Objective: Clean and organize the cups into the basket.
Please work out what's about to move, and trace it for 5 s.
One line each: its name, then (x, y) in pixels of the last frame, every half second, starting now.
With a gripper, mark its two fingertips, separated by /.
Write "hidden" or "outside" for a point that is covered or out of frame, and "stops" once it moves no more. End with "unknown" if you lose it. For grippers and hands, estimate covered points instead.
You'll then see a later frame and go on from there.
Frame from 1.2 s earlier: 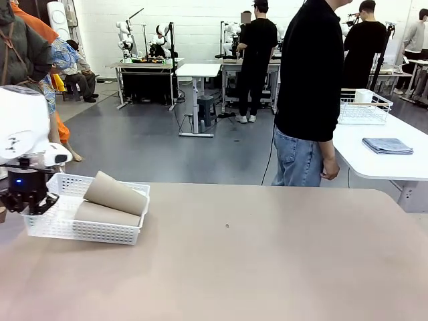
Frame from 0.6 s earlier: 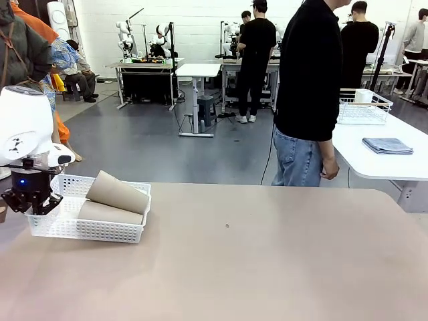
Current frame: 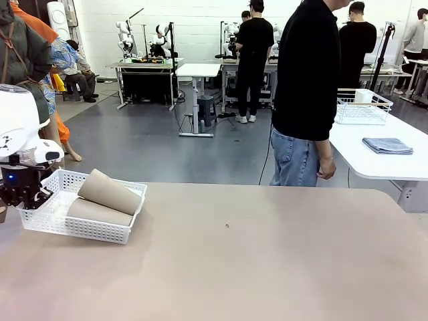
robot's left gripper: (29, 218)/(27, 218) (30, 223)/(28, 222) (36, 230)/(26, 229) (45, 223)/(20, 220) (48, 218)/(16, 214) (36, 186)/(0, 184) (14, 189)/outside (15, 189)/outside (19, 173)/outside outside outside

